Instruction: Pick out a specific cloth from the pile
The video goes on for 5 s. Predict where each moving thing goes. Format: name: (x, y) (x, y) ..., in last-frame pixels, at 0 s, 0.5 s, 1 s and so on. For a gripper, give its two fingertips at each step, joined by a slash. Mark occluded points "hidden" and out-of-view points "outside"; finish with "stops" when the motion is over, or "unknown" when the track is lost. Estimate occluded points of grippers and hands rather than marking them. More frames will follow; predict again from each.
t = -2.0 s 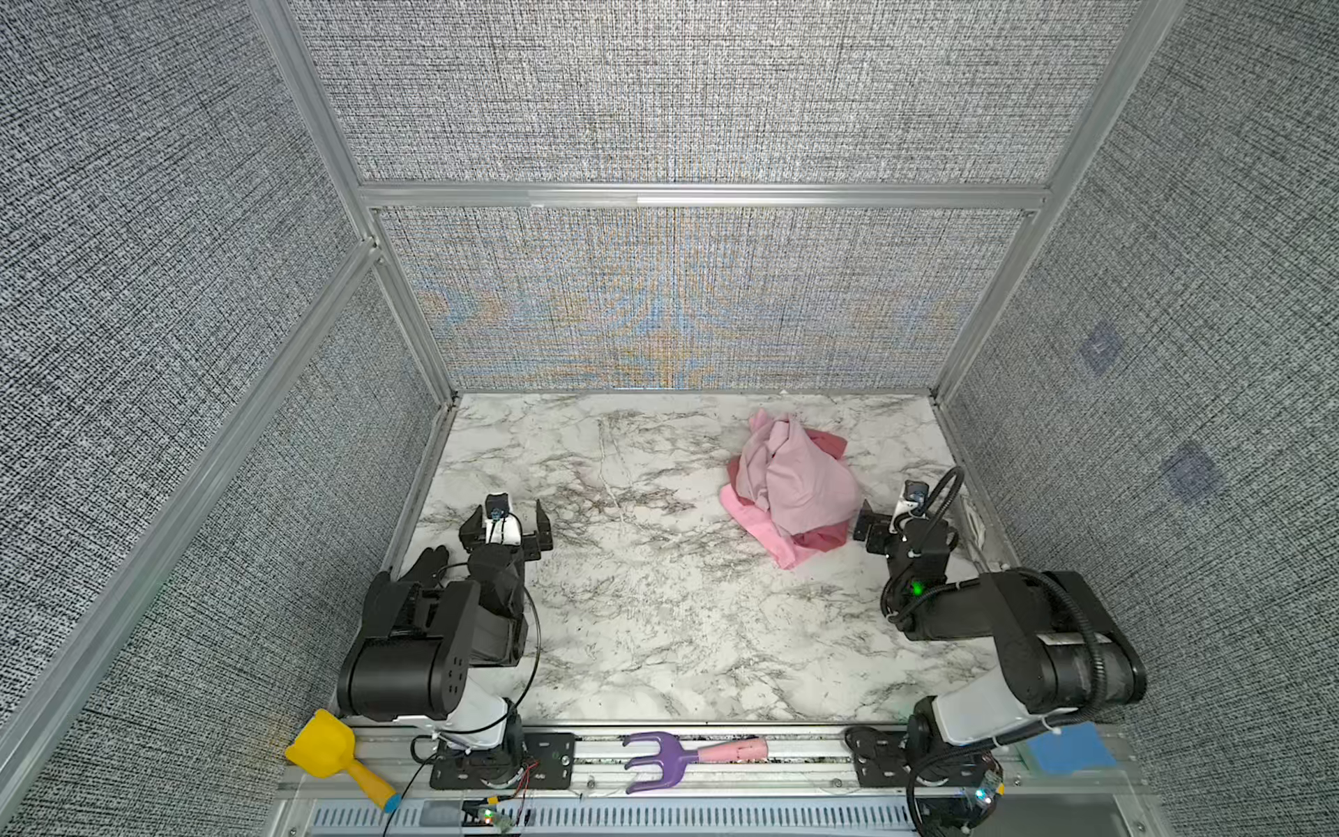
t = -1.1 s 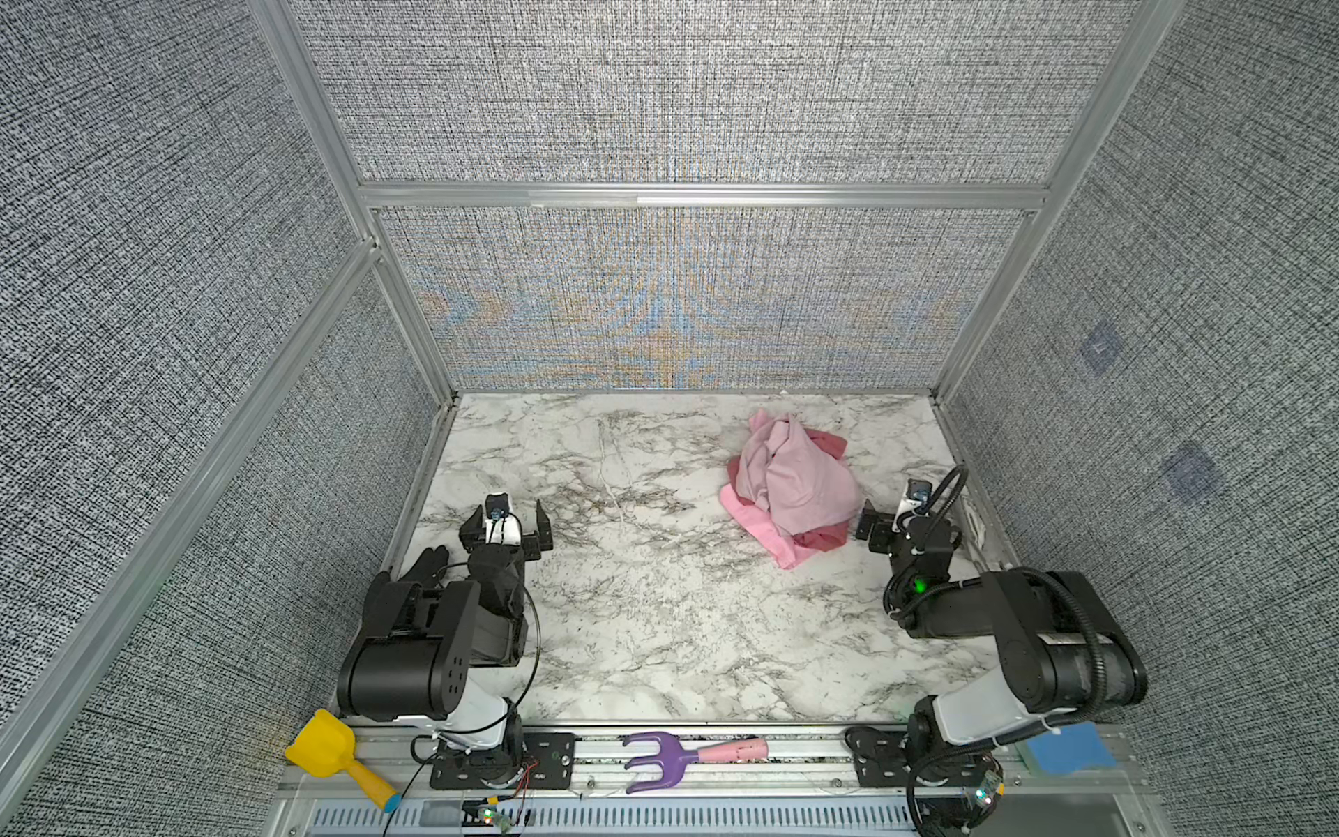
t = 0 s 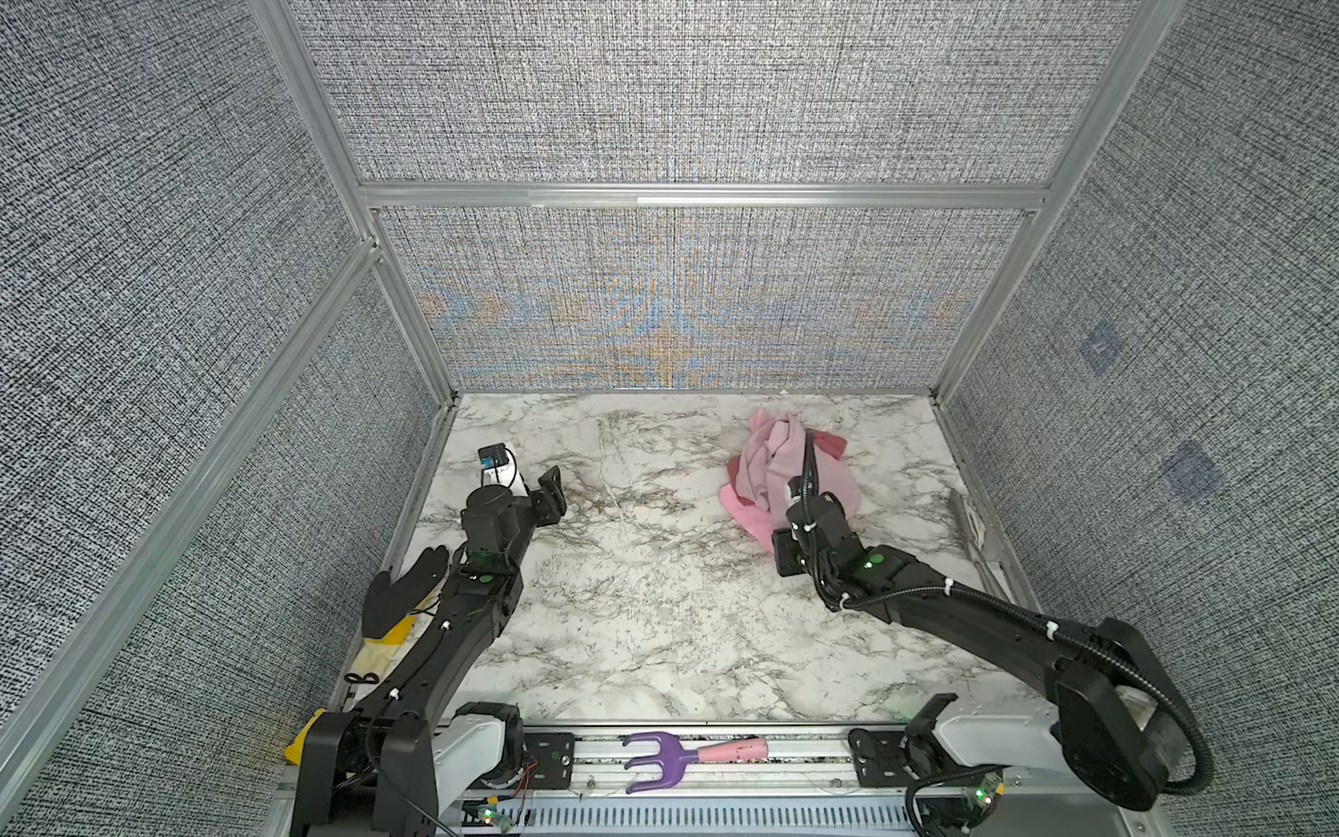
bright pink cloth: (772, 517) (772, 517) (772, 517) (780, 521) (822, 513) (829, 479) (820, 454) (780, 406) (707, 439) (649, 462) (625, 507)
dark red cloth: (797, 490) (797, 490) (797, 490) (797, 481) (816, 485) (845, 475) stops
pale mauve cloth: (795, 475) (795, 475) (795, 475) (791, 458) (812, 454) hidden hidden (856, 454) (856, 454) hidden (856, 454)
robot's left gripper: (522, 476)/(557, 469) (530, 482)/(563, 475) (531, 481)/(564, 474) (528, 476)/(561, 469) (526, 452)/(560, 445) (525, 445)/(560, 439) (523, 439)/(559, 432) (506, 425)/(543, 416) (485, 428)/(525, 417) (465, 437)/(509, 425) (448, 450)/(494, 437)
robot's right gripper: (774, 537)/(798, 533) (779, 561)/(798, 561) (784, 553)/(792, 554) (800, 512)/(800, 512) (843, 429)/(844, 429) (857, 369)/(858, 369) (870, 312)/(871, 312) (820, 237)/(820, 237) (740, 244)/(740, 244) (623, 283)/(623, 283) (548, 374)/(548, 374)

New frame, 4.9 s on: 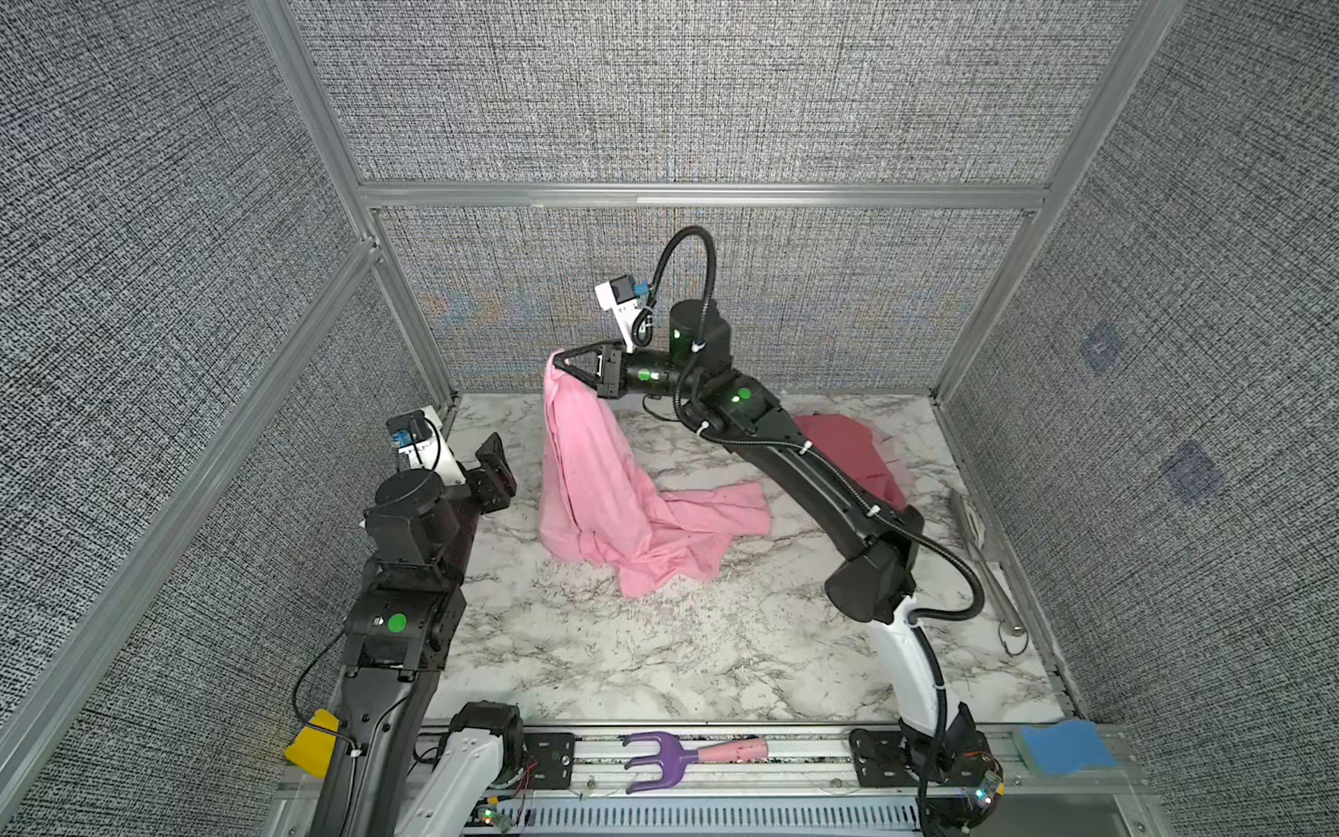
bright pink cloth: (626, 502) (621, 525) (621, 525) (621, 525) (621, 525) (615, 525) (619, 522) (627, 516) (634, 511) (605, 518) (575, 525)
robot's left gripper: (452, 449)/(497, 436) (452, 452)/(498, 440) (495, 446)/(536, 438) (645, 469)/(676, 472) (741, 497)/(769, 504) (749, 510)/(775, 519) (749, 511)/(765, 517) (754, 480)/(757, 481) (684, 421)/(686, 422) (552, 424)/(554, 424) (502, 464)/(505, 463)
robot's right gripper: (558, 356)/(558, 356) (527, 442)/(528, 442) (561, 428)/(582, 425) (724, 454)/(751, 454) (812, 482)/(844, 487) (822, 492)/(852, 500) (826, 490)/(855, 499) (830, 485)/(858, 496) (826, 478)/(853, 490) (816, 465)/(841, 476) (794, 463)/(818, 472)

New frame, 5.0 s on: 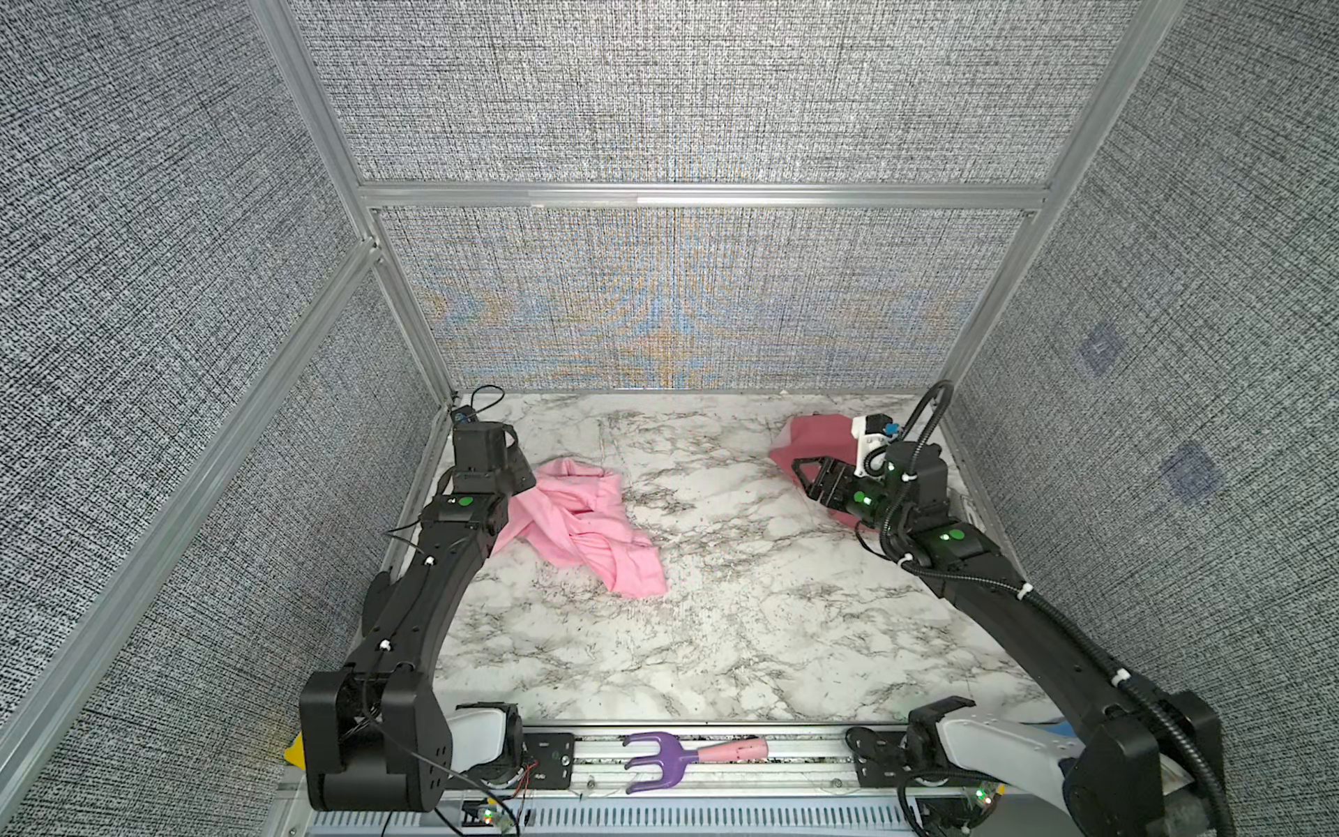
bright pink cloth: (575, 525) (578, 528) (578, 530) (571, 534) (567, 531) (565, 529) (565, 529) (567, 526) (612, 539) (594, 534) (582, 534)
robot's left gripper: (502, 464)/(505, 463) (499, 490)/(502, 489) (493, 509)/(512, 497) (519, 477)/(541, 470) (634, 530)/(655, 535) (655, 570)/(676, 577) (656, 578)/(674, 585) (673, 568)/(675, 569) (688, 492)/(691, 493) (592, 456)/(594, 455) (519, 484)/(521, 483)

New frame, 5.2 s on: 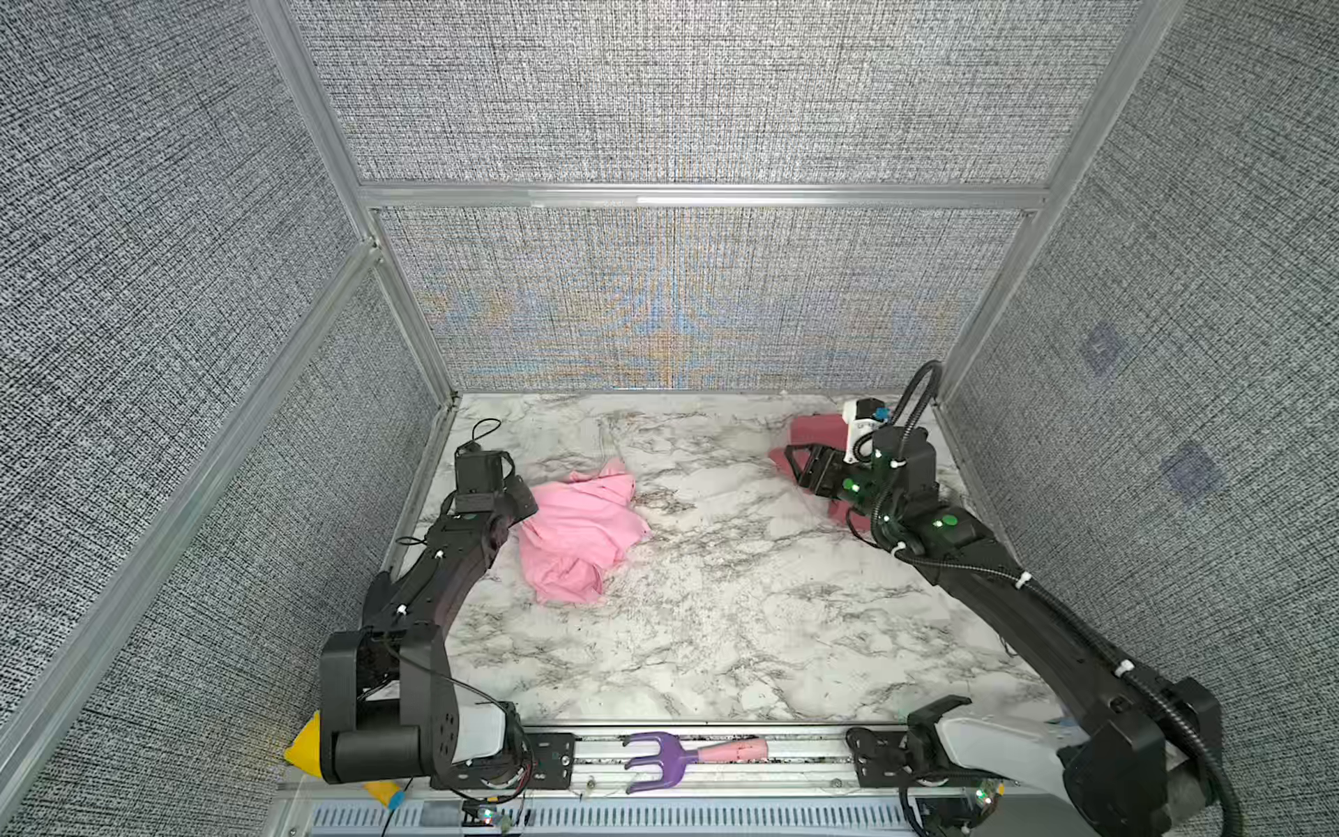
bright pink cloth: (578, 534) (578, 534) (578, 534) (578, 534) (579, 534) (545, 509) (522, 485) stops
robot's left gripper: (513, 497)/(515, 496) (507, 530)/(509, 529) (504, 529)/(521, 517) (568, 521)/(588, 516) (588, 518)/(607, 512) (539, 491)/(556, 481) (518, 465)/(533, 455) (528, 454)/(546, 446) (509, 475)/(538, 469) (476, 510)/(507, 501) (488, 525)/(519, 520)
robot's right gripper: (787, 449)/(815, 457) (784, 450)/(812, 458) (785, 451)/(813, 458) (779, 455)/(805, 463) (775, 450)/(802, 458) (772, 438)/(799, 446) (775, 440)/(803, 448) (810, 430)/(843, 436) (868, 483)/(913, 492) (878, 510)/(925, 517) (882, 502)/(930, 511)

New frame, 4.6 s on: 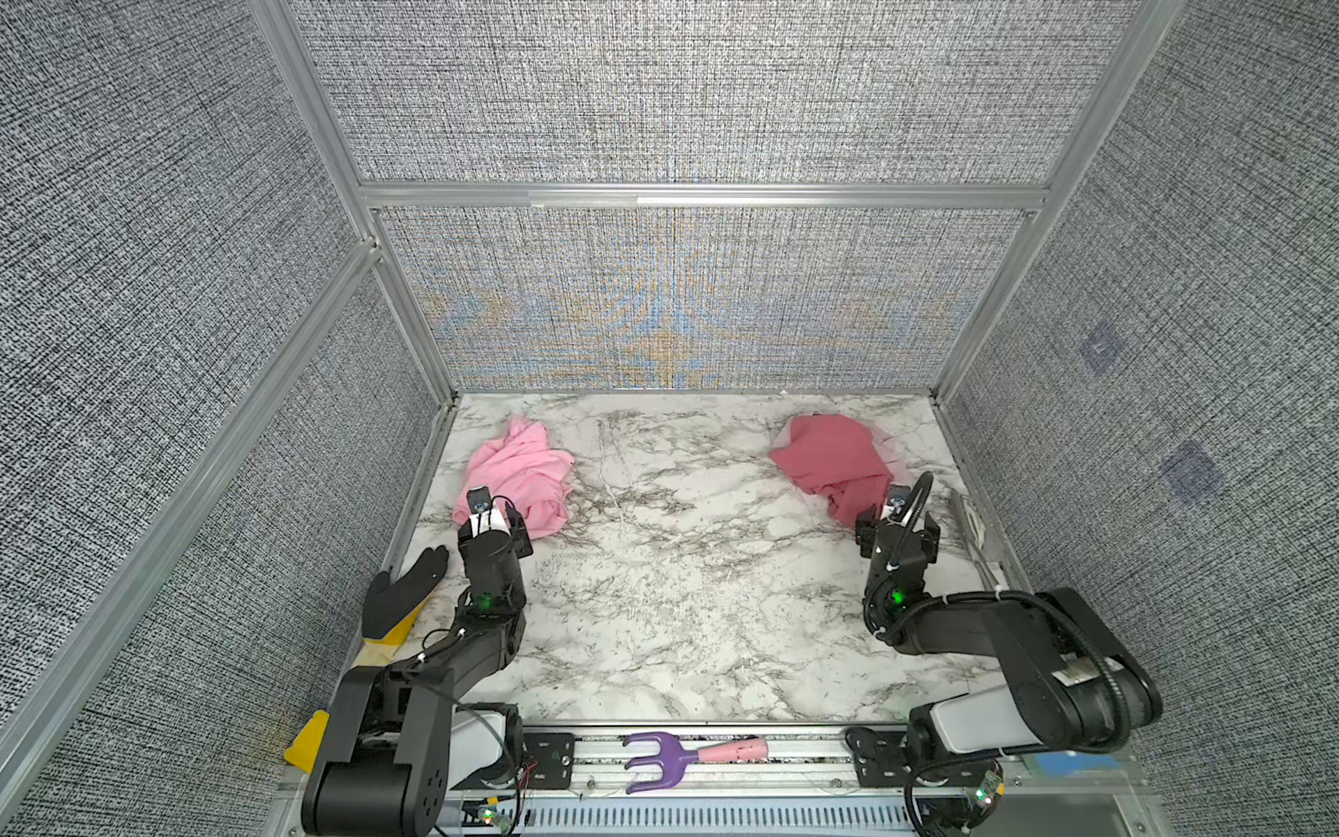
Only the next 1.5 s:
robot's left gripper: (476, 513)/(507, 505) (491, 526)/(522, 522) (496, 506)/(529, 503) (490, 505)/(537, 502)

